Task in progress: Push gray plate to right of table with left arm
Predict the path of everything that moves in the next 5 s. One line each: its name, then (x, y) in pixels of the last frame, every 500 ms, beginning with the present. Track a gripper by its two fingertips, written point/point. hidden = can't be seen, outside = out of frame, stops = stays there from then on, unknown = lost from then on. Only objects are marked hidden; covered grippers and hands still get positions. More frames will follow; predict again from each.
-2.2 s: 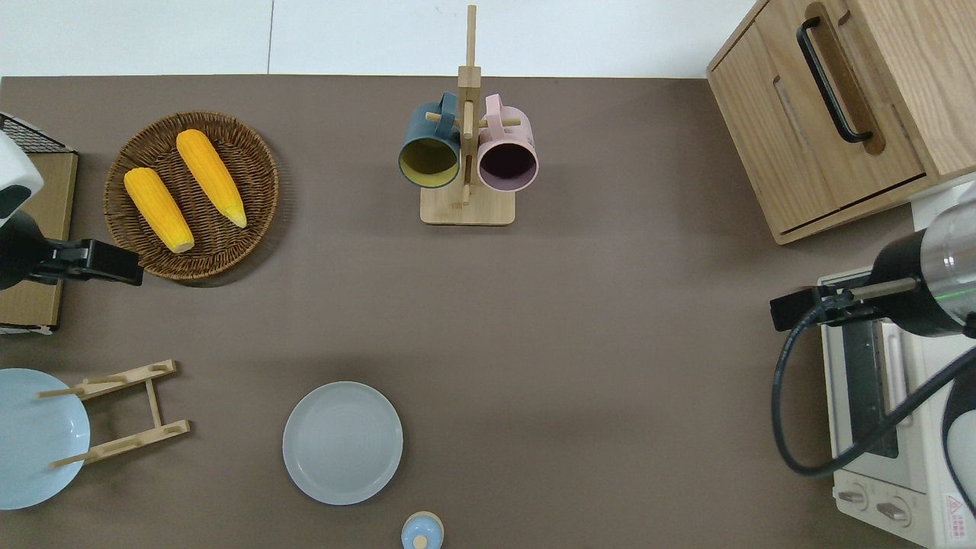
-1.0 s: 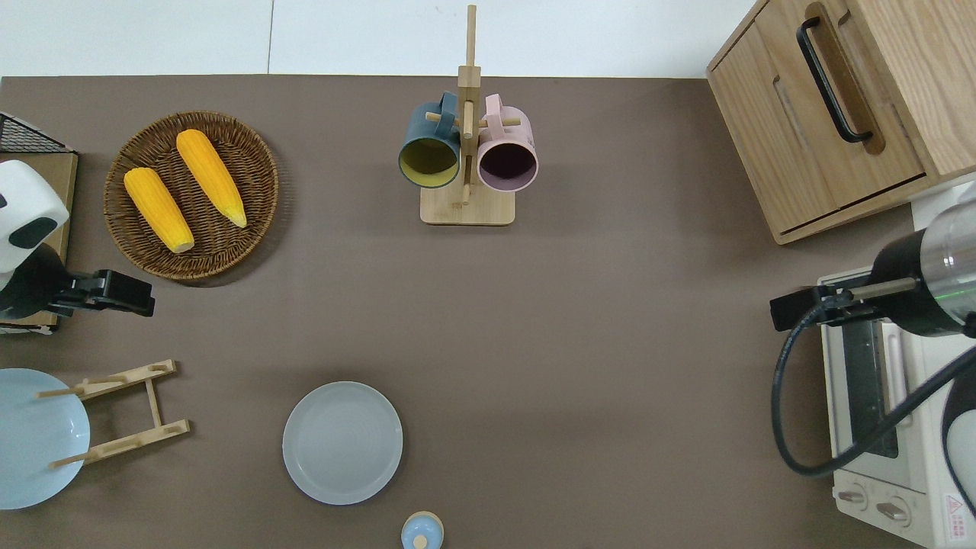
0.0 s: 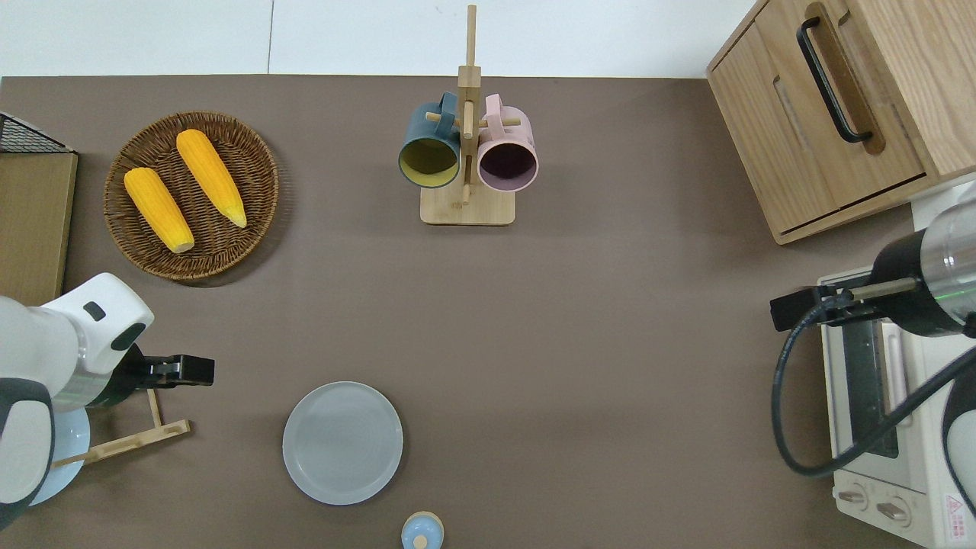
gray plate: (343, 442) (343, 442) (343, 442) (343, 442) (343, 442) (343, 442) (343, 442) (343, 442) (346, 439) (353, 432) (370, 428)
robot's left gripper: (208, 379)/(140, 384) (246, 410)/(182, 417) (268, 427)/(205, 434) (284, 434)/(223, 440) (299, 436)/(241, 442) (306, 436)/(249, 442) (315, 431)/(260, 436) (318, 428)/(267, 432) (302, 428)/(292, 429) (302, 429)/(298, 429) (316, 430)/(313, 431)

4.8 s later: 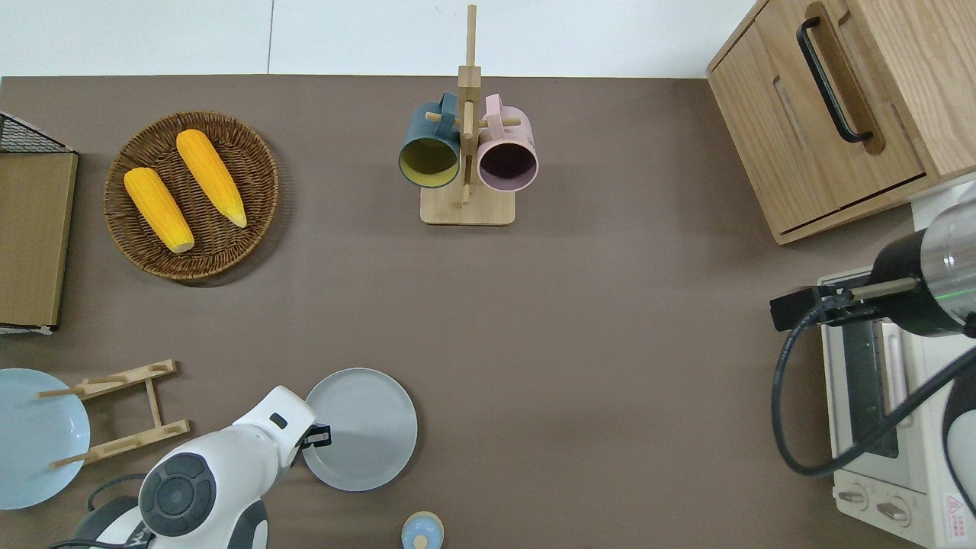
gray plate: (358, 429) (386, 426) (425, 425) (470, 429) (509, 433) (547, 434) (585, 431) (594, 429) (603, 426) stops
robot's left gripper: (307, 430)/(304, 430) (332, 432)/(330, 432) (373, 435)/(371, 436) (422, 441)/(420, 442) (461, 452)/(458, 453) (497, 451)/(495, 453) (539, 450)/(536, 451) (553, 446)/(550, 447) (559, 442)/(543, 449) (567, 425)/(518, 448) (544, 398)/(492, 421)

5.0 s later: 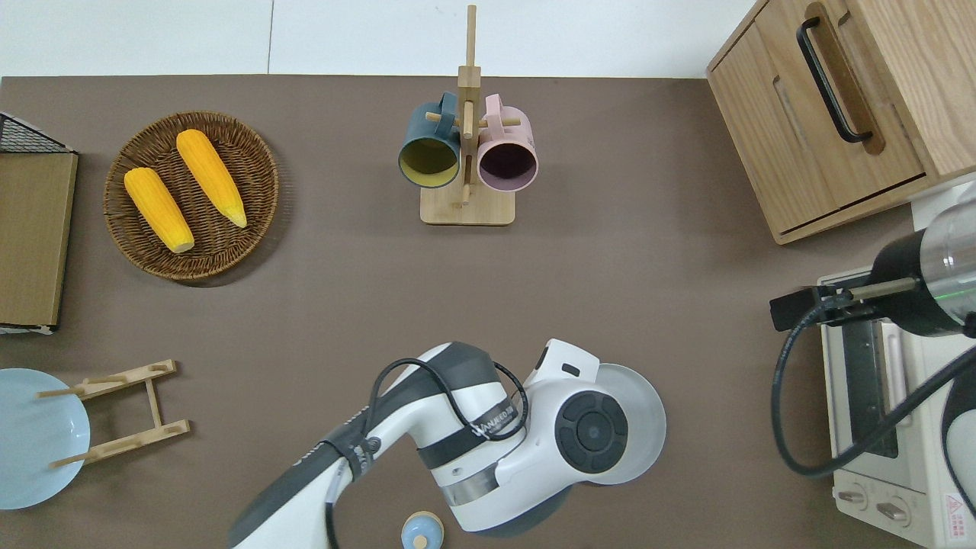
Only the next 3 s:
robot's left gripper: (544, 398)/(492, 421) (491, 358)/(426, 379) (357, 306)/(275, 323) (204, 287)/(115, 304) (82, 325)/outside (112, 319)/(27, 320) (100, 308)/(16, 312)

